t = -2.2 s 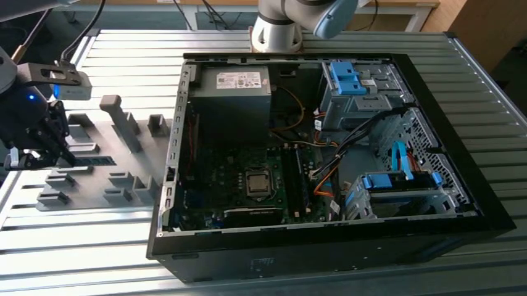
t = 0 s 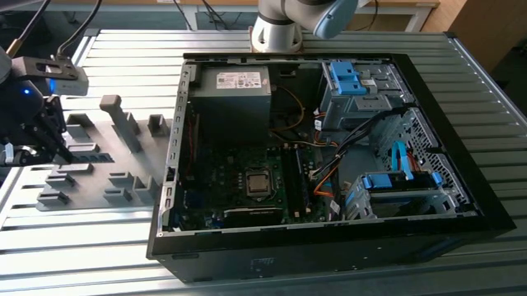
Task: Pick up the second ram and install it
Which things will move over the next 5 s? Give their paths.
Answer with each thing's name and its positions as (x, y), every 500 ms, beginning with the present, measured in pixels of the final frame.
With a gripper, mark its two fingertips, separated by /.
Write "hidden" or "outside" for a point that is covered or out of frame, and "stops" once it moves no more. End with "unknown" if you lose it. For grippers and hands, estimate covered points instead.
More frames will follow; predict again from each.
blue-green RAM stick: (67, 159) (66, 158) (65, 157) (65, 157) (64, 156) (63, 155) (62, 154) (61, 153) stops
gripper: (71, 167)/(70, 169) (71, 167)/(70, 169) (70, 166)/(69, 168) (69, 165)/(68, 167) (68, 164)/(68, 166) (68, 163)/(67, 165) (67, 162)/(66, 165) (66, 162)/(65, 164) stops

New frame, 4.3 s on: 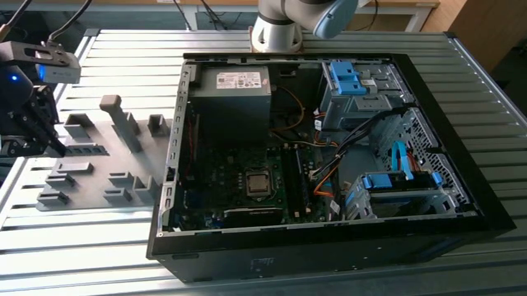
blue-green RAM stick: (59, 151) (59, 150) (58, 149) (57, 148) (56, 148) (56, 147) (55, 146) (54, 145) (53, 144) stops
gripper: (65, 160)/(64, 162) (64, 159)/(63, 161) (63, 158)/(62, 160) (63, 158)/(62, 160) (62, 157)/(61, 159) (61, 156)/(60, 158) (60, 155)/(59, 157) (59, 154)/(58, 156) (58, 153)/(57, 155) stops

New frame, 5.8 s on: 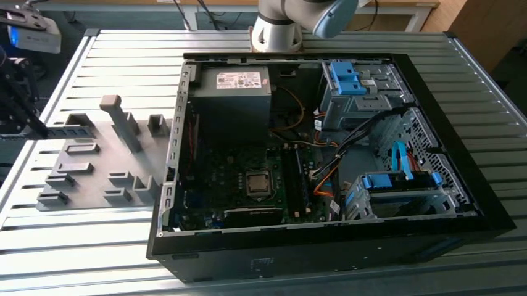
blue-green RAM stick: (43, 133) (33, 123) (26, 115) (17, 105) (16, 98) (28, 98) (40, 97) (52, 96) (64, 95) (85, 95) (105, 94)
gripper: (49, 143)/(48, 145) (42, 135)/(41, 137) (34, 126)/(33, 129) (26, 117)/(25, 120) (21, 111)/(19, 114) (22, 111)/(21, 113) (37, 111)/(36, 113) (55, 110)/(54, 113) (73, 110)/(72, 112) (90, 110)/(89, 112) (107, 109)/(107, 112)

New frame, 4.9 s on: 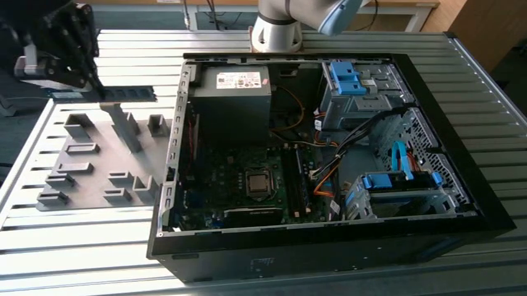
blue-green RAM stick: (102, 95) (118, 94) (130, 94) (139, 93) (148, 93) (156, 93) (164, 93) (171, 93) (179, 92) (186, 92) (193, 92)
gripper: (104, 109)/(103, 112) (120, 109)/(120, 111) (134, 109)/(133, 111) (143, 109)/(142, 111) (150, 109)/(150, 111) (157, 108)/(156, 111) (163, 108)/(163, 111) (170, 108)/(170, 110) (177, 108)/(177, 110) (184, 108)/(184, 110) (190, 108)/(190, 110)

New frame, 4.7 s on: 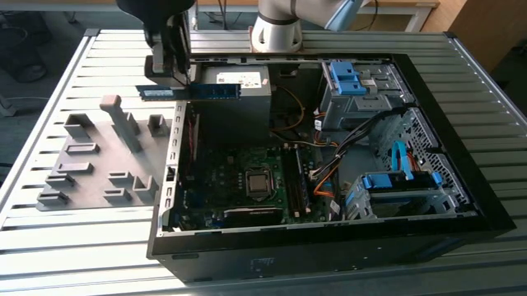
blue-green RAM stick: (189, 92) (195, 92) (198, 92) (201, 92) (210, 92) (238, 91) (256, 92) (273, 92) (287, 93) (293, 93) (299, 93)
gripper: (187, 108)/(187, 110) (193, 108)/(193, 110) (196, 108)/(195, 110) (196, 108)/(196, 110) (207, 108)/(207, 110) (233, 108)/(233, 110) (248, 108)/(249, 110) (264, 108)/(264, 110) (279, 109)/(279, 111) (294, 109)/(294, 111) (294, 109)/(294, 111)

